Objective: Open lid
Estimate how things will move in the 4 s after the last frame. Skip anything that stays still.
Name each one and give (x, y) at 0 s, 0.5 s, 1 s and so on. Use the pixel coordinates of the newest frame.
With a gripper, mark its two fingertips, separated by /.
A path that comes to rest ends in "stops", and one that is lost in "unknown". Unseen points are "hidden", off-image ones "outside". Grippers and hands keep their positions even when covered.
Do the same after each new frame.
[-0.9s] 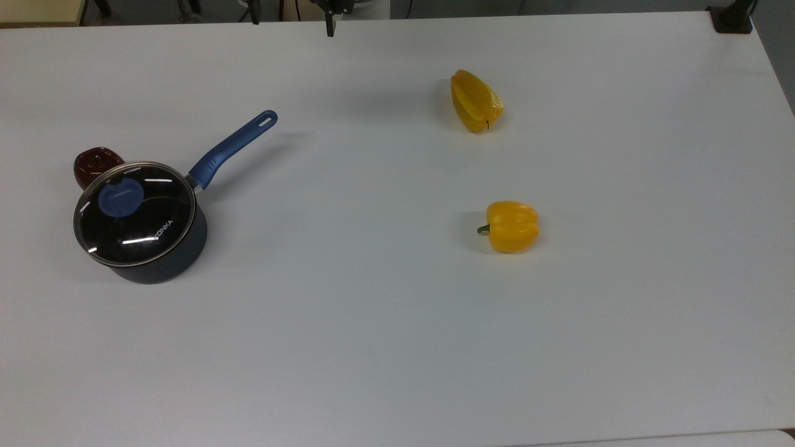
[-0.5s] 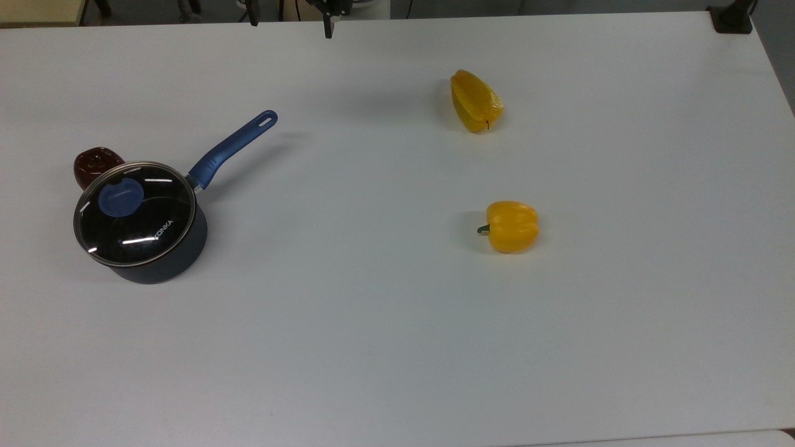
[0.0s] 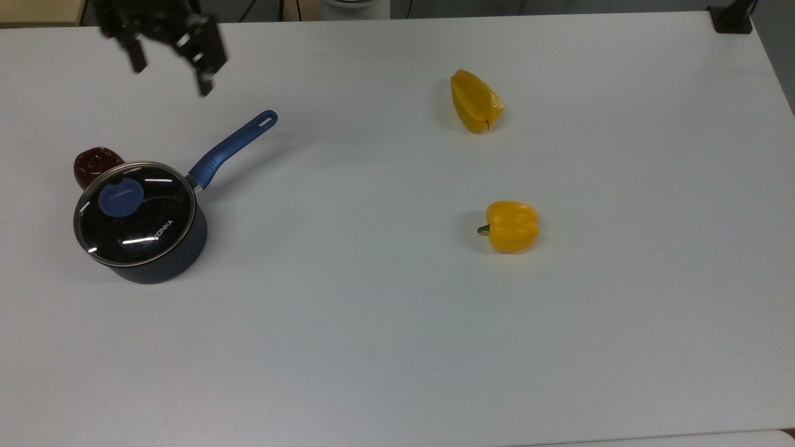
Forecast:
glass lid with blue knob: (134, 214) (134, 214) (134, 214) (134, 213) (143, 213) (254, 221) (336, 237) (356, 247) (360, 252)
black robot gripper: (138, 71)/(205, 94) (91, 152)/(142, 176) (98, 185)/(146, 205) (98, 192)/(141, 208) (109, 187)/(153, 206) (224, 198)/(267, 215) (310, 218)/(352, 232) (326, 222)/(376, 235) (325, 220)/(384, 233)

